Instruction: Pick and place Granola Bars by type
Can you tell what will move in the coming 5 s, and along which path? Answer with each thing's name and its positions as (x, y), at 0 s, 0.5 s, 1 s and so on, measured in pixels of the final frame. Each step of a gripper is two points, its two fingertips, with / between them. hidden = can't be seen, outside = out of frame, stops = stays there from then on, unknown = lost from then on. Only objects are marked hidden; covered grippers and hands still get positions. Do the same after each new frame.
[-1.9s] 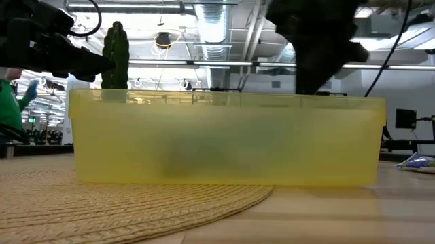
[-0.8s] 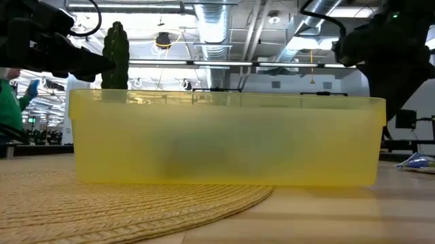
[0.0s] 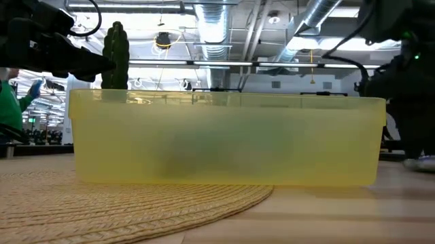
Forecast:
blue-wrapped granola bar: (423, 164) (423, 164) (428, 165) (427, 157) (419, 118) (383, 56) (356, 42) (309, 66) hidden hidden hidden
robot's right gripper: (411, 158)/(431, 159) (432, 162)/outside outside outside (398, 131)/(402, 136) (343, 56)/(345, 64) (314, 50)/(316, 58) (268, 65)/(272, 72) (240, 116)/(244, 120) (245, 128)/(250, 132) (242, 126)/(253, 135)

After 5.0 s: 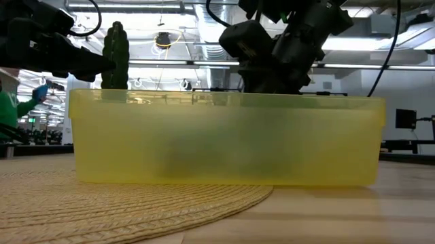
robot's right gripper: (242, 126)/(253, 135) (276, 64)/(279, 80) (347, 47)/(336, 62) (407, 35)/(377, 47) (416, 42)/(387, 52) (389, 53)/(370, 59) (383, 59)/(365, 65) stops

